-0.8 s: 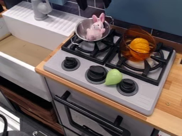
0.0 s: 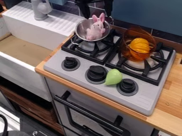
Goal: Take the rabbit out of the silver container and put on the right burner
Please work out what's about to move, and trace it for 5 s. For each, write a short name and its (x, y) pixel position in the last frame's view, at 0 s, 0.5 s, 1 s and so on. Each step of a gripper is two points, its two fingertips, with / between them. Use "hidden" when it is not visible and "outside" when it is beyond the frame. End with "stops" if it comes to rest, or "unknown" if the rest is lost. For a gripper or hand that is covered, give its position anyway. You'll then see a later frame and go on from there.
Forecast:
pink plush rabbit: (96, 29) (96, 29) (96, 29) (96, 29) (95, 29) (94, 27) (91, 17) (105, 10) (126, 16) (143, 27) (144, 32)
black robot gripper: (88, 19)/(109, 16) (87, 26)/(107, 24) (86, 33)/(106, 32) (86, 35)/(105, 34) (88, 35)/(103, 35) (90, 32)/(100, 32) (87, 20)/(98, 19) (100, 12)/(112, 11) (121, 18)/(133, 18) (138, 30)/(150, 31) (139, 36)/(151, 36)

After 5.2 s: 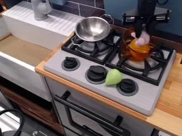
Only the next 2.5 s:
pink plush rabbit: (142, 34) (140, 36) (138, 36) stops
black robot gripper: (138, 38)/(149, 37) (134, 39)/(148, 39) (129, 38)/(152, 38) (126, 35)/(152, 36) (114, 20)/(141, 18) (98, 11)/(124, 9)

